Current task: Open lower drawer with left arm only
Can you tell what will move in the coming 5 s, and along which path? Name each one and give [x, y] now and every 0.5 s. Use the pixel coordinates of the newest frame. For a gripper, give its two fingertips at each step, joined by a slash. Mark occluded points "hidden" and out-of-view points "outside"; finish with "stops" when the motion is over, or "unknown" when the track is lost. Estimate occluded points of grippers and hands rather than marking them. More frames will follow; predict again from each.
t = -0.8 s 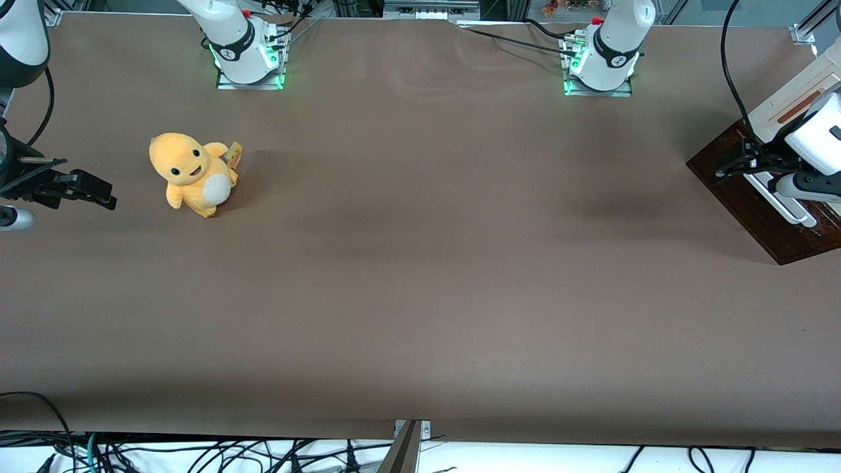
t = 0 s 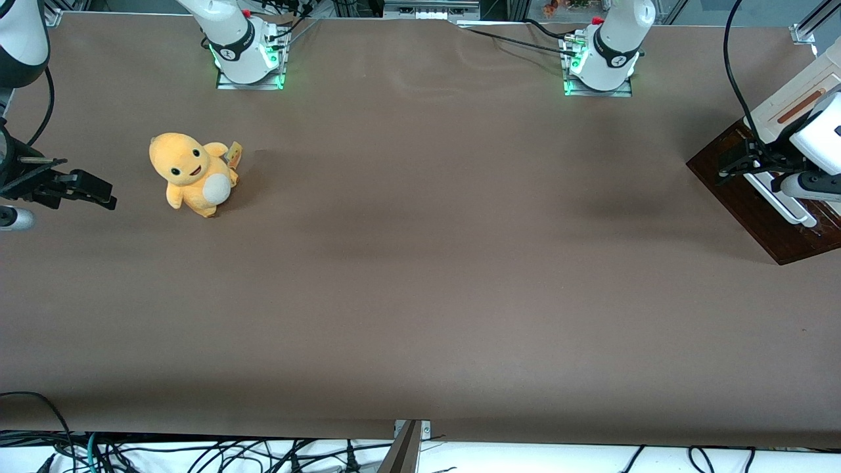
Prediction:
gripper: [717, 180]/[770, 186] [717, 180]/[771, 186] [717, 179]/[771, 186] [715, 176]/[768, 181] [720, 185]/[769, 184] [729, 195]/[779, 193] [746, 195]/[797, 189] [749, 195]/[795, 187] [763, 192]/[789, 187] [770, 192]/[781, 189] [765, 197]/[776, 194]

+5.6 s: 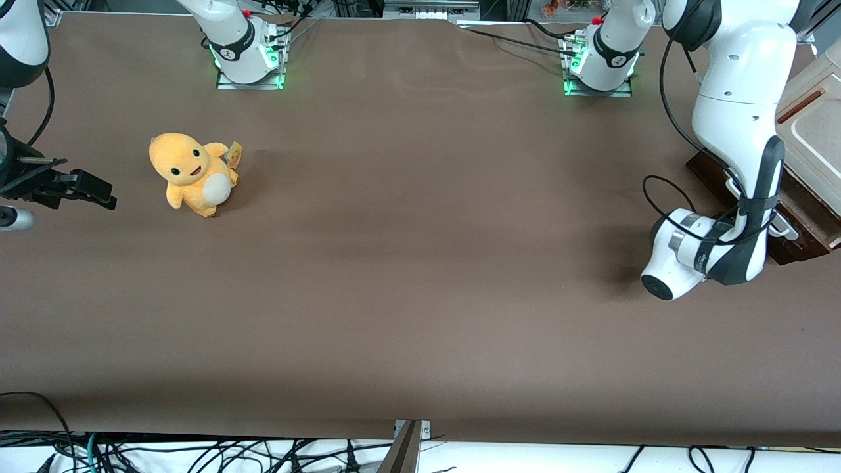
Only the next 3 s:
dark wooden drawer with white handle: [803, 181] [794, 187] [790, 190] stops
gripper: [752, 205]/[763, 203] [743, 210]/[754, 208] [736, 212]/[749, 209] [701, 226]/[741, 215] [671, 239]/[712, 219] [690, 263]/[728, 243] [735, 206]/[783, 204]

